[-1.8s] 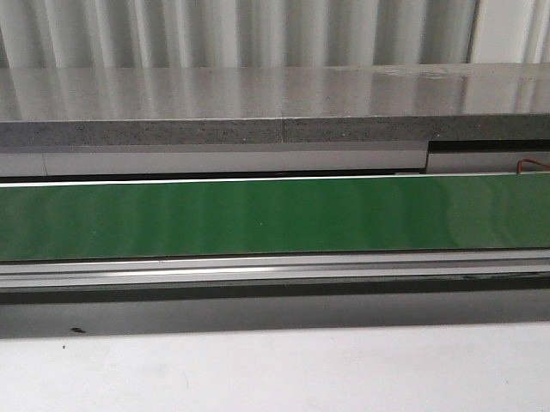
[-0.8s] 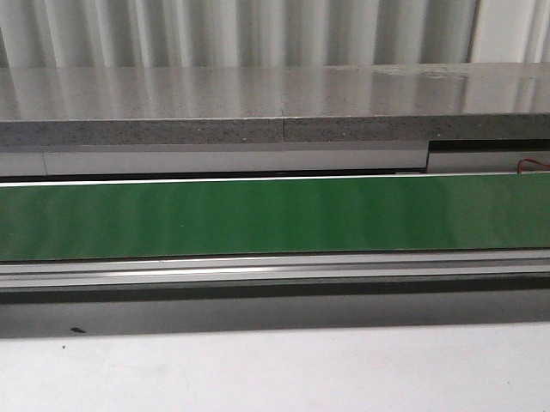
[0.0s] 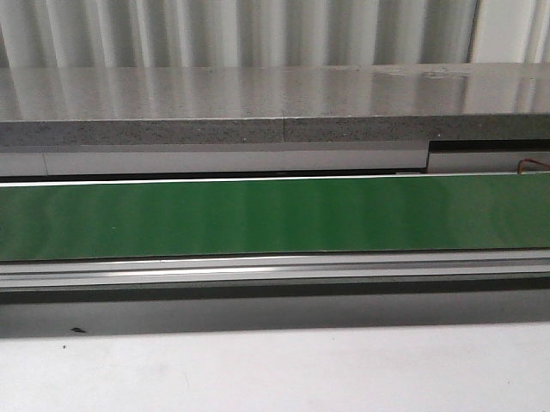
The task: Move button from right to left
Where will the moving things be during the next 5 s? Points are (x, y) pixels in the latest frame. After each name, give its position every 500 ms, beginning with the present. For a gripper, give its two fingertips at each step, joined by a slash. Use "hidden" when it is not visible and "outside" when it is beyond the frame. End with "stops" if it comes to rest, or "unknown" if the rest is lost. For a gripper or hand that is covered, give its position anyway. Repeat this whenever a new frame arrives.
yellow push button with blue base: hidden hidden hidden hidden hidden hidden hidden hidden hidden (546, 160) (523, 178)

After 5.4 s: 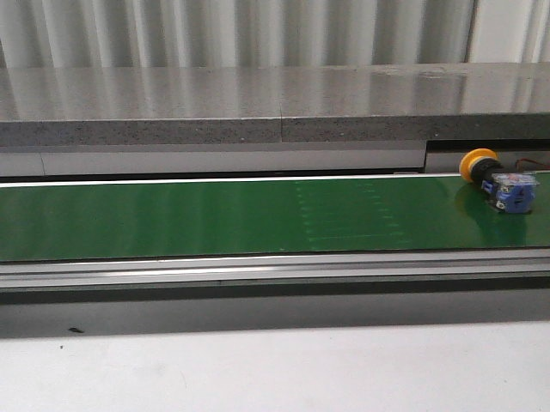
yellow push button with blue base: (500, 183) (463, 183) (425, 184) (389, 185) (351, 185) (314, 186) (278, 187) (241, 188) (204, 189) (165, 190) (127, 192)
robot's left gripper: outside outside outside outside outside outside outside outside outside/(6, 130) (89, 182)/(158, 159) (83, 230)/(154, 218)

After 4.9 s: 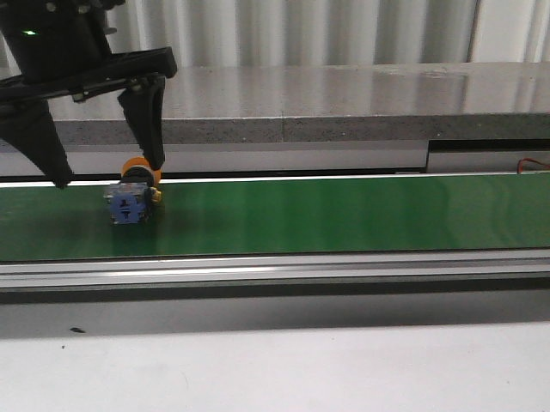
yellow push button with blue base: (133, 191) (96, 193) (42, 154) hidden hidden hidden hidden hidden hidden hidden hidden
robot's left gripper: (83, 222)/(154, 210) (85, 246)/(121, 243) (52, 198)/(85, 197) outside outside outside outside outside outside outside outside

